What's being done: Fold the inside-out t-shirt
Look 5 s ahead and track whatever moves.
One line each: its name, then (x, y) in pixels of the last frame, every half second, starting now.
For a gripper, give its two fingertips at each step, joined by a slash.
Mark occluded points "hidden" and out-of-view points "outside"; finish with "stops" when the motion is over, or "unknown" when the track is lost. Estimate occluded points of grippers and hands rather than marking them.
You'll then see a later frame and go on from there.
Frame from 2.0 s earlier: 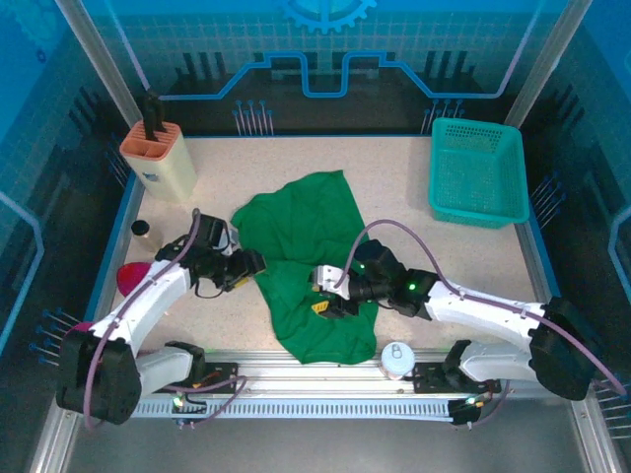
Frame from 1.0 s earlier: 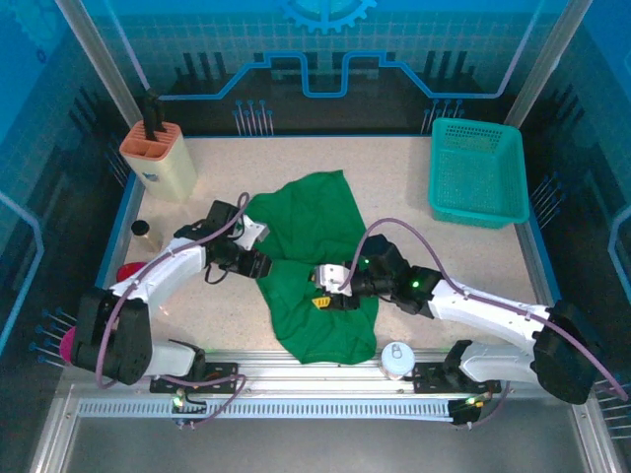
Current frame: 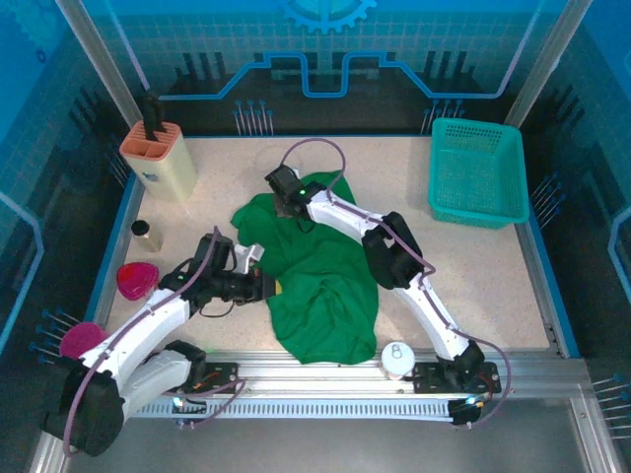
green t-shirt: (312, 263) (297, 228) (302, 96) (319, 151) (333, 196) (333, 196) (331, 198) (318, 206) (305, 214) (305, 216) (304, 221)
robot's left gripper: (280, 290)/(280, 290) (276, 269)/(276, 269) (209, 135)/(210, 135) (249, 279)/(268, 277) (246, 248)/(267, 238) (254, 231)/(270, 221) (256, 227)/(257, 227) (222, 206)/(222, 206) (220, 226)/(220, 226) (215, 230)/(215, 229) (208, 231)/(209, 230)
robot's right gripper: (282, 207)/(295, 205) (297, 202)/(298, 202) (388, 58)/(389, 58) (385, 275)/(403, 278) (389, 261)/(405, 266) (362, 253)/(378, 249) (359, 243)/(360, 243) (364, 240)/(376, 234) (352, 286)/(365, 279) (384, 261)/(385, 261) (395, 261)/(395, 261)

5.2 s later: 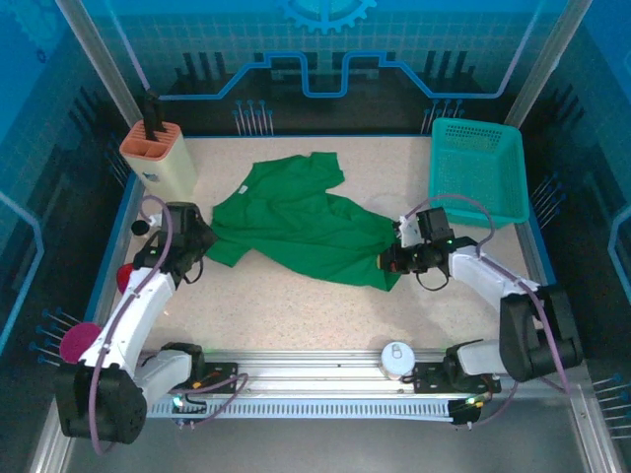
green t-shirt: (304, 224) (303, 225) (301, 222) (298, 218) (306, 215) (271, 254) (289, 217) (310, 225) stops
robot's left gripper: (202, 235)/(202, 235) (202, 238)/(202, 238) (202, 239)/(202, 239) (199, 242)/(199, 241) (147, 172)/(147, 172) (111, 130)/(111, 129) (189, 143)/(189, 142) (218, 198)/(218, 198) (217, 200)/(218, 200) (214, 209)/(214, 209) (213, 209)/(213, 209)
robot's right gripper: (379, 263)/(379, 263) (379, 259)/(390, 261) (377, 282)/(387, 284) (376, 278)/(376, 278) (423, 194)/(423, 194) (430, 182)/(430, 182) (417, 185)/(417, 186) (382, 245)/(384, 248) (373, 259)/(380, 262) (359, 311)/(371, 308) (353, 308)/(366, 303)

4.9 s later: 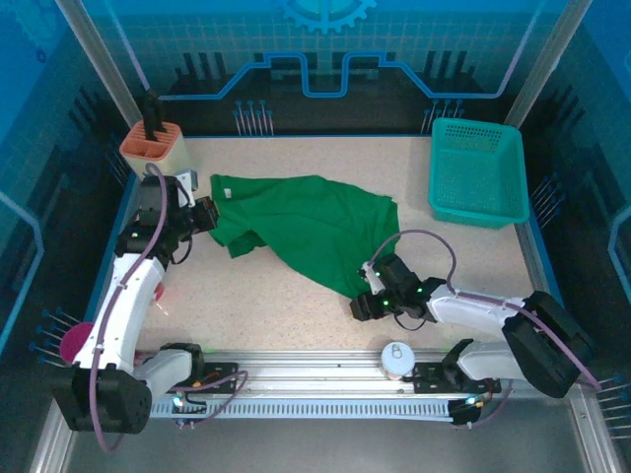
green t-shirt: (314, 227) (298, 225) (281, 223) (269, 227) (273, 232) (265, 201) (282, 241) (291, 259) (292, 259) (298, 260) (305, 260)
robot's left gripper: (213, 209)/(213, 209) (213, 209)/(213, 209) (194, 203)/(194, 202) (72, 144)/(72, 144) (140, 106)/(141, 106) (99, 127)/(99, 127) (143, 101)/(143, 101) (219, 154)/(236, 150) (234, 171)/(251, 165) (239, 209)/(256, 203) (230, 212)/(246, 203)
robot's right gripper: (354, 308)/(367, 304) (353, 301)/(365, 295) (350, 271)/(350, 271) (441, 192)/(441, 191) (419, 169)/(419, 169) (439, 210)/(440, 209) (418, 162)/(418, 162) (389, 173)/(396, 178) (365, 222)/(376, 224) (373, 256)/(386, 259) (384, 319)/(385, 319)

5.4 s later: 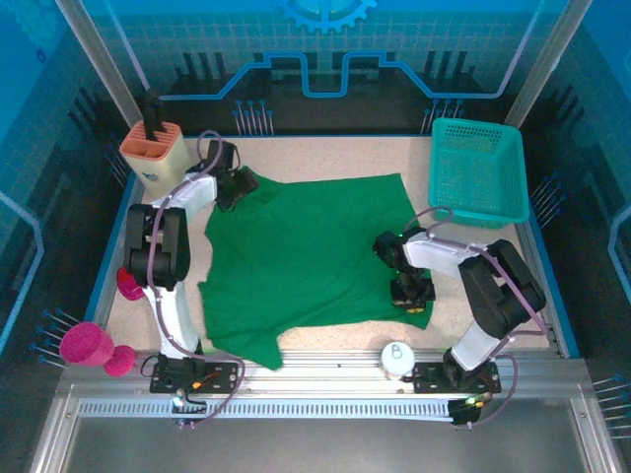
robot's left gripper: (235, 198)/(252, 187) (250, 186)/(262, 178) (253, 182)/(267, 175) (255, 186)/(264, 183) (260, 175)/(261, 175) (272, 156)/(272, 156) (276, 145)/(297, 151) (237, 168)/(258, 163) (234, 170)/(249, 165) (236, 169)/(251, 164) (237, 174)/(249, 170)
robot's right gripper: (415, 310)/(418, 310) (411, 251)/(421, 252) (417, 238)/(428, 239) (415, 237)/(425, 238) (412, 240)/(421, 241) (411, 237)/(420, 238) (407, 237)/(416, 239) (390, 240)/(399, 241) stops

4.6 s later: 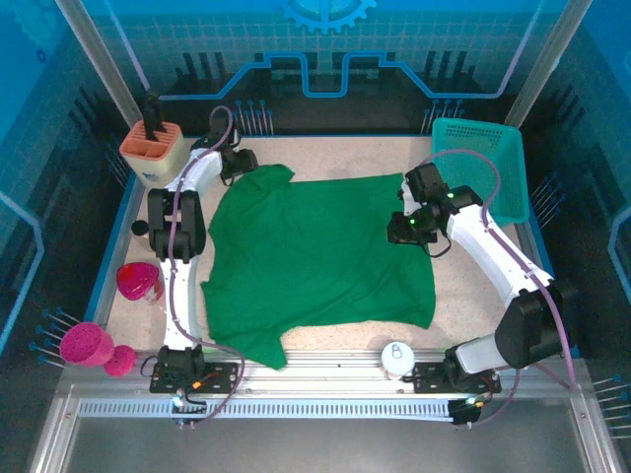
green t-shirt: (312, 259) (312, 259) (312, 259) (312, 258) (312, 254) (313, 248) (315, 238) (316, 225) (317, 217) stops
robot's left gripper: (236, 171)/(251, 166) (238, 174)/(249, 170) (245, 165)/(245, 165) (238, 139)/(248, 138) (226, 140)/(244, 133) (238, 219)/(252, 209) (238, 185)/(247, 176) (234, 185)/(247, 174) (237, 280)/(253, 273) (242, 291)/(243, 290) (230, 253)/(239, 247)
robot's right gripper: (392, 238)/(400, 239) (392, 238)/(400, 239) (393, 235)/(401, 236) (383, 228)/(391, 229) (370, 235)/(379, 236) (351, 240)/(360, 242) (358, 199)/(366, 203) (308, 231)/(313, 222) (283, 335)/(275, 321) (284, 306)/(283, 306) (280, 267)/(280, 267)

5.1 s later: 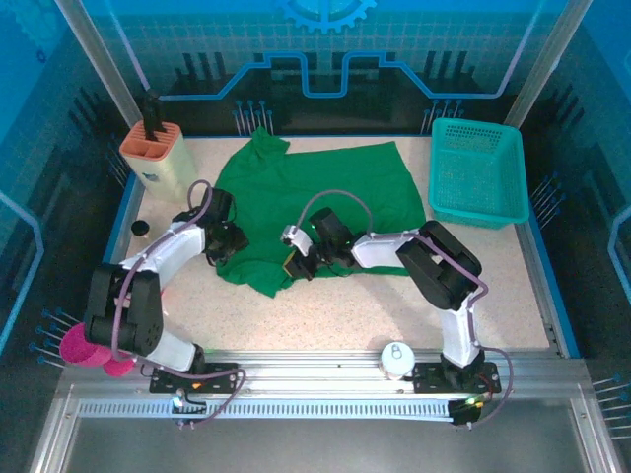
green t-shirt: (317, 214) (316, 214) (316, 215) (314, 217) (312, 220) (310, 222) (310, 222) (309, 223) (309, 227) stops
robot's left gripper: (233, 252)/(242, 246) (260, 306)/(273, 300) (263, 306)/(264, 305) (234, 306)/(235, 306) (224, 335)/(236, 326) (235, 321)/(247, 310) (234, 300)/(243, 290) (235, 298)/(243, 288) (234, 297)/(242, 287) (229, 301)/(239, 290) (230, 337)/(244, 325)
robot's right gripper: (284, 269)/(286, 267) (296, 278)/(301, 269) (292, 288)/(295, 285) (286, 310)/(287, 306) (321, 300)/(332, 280) (318, 288)/(331, 279) (268, 331)/(269, 311) (259, 319)/(261, 300) (272, 315)/(272, 315) (291, 344)/(287, 334) (346, 252)/(364, 249)

